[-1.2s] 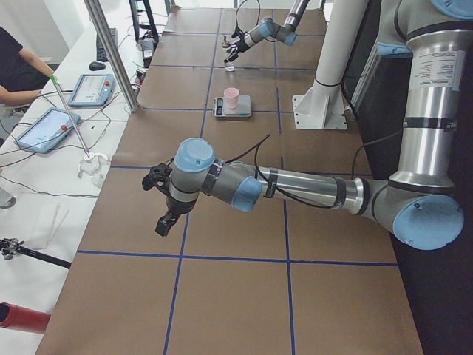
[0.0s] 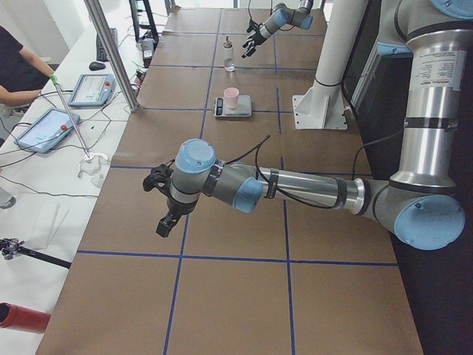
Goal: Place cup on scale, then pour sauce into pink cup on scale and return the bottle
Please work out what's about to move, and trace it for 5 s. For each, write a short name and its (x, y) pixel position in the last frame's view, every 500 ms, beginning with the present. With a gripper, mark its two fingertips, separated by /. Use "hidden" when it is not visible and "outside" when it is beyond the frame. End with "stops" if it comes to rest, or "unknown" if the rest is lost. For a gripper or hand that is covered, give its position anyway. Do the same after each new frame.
robot's left gripper: (165, 234)/(184, 214) (166, 234)/(184, 214) (166, 232)/(184, 212) (166, 231)/(185, 211) (172, 239)/(189, 218) (185, 252)/(199, 229) (193, 267)/(205, 242) (194, 268)/(205, 242) (197, 264)/(204, 238) (198, 260)/(202, 233) (197, 258)/(202, 232)
robot's right gripper: (244, 56)/(245, 47) (254, 48)/(255, 37) (255, 36)/(255, 25) (243, 21)/(241, 12) (237, 9)/(233, 2) (237, 9)/(234, 3) (239, 13)/(237, 7) (237, 9)/(235, 3) stops

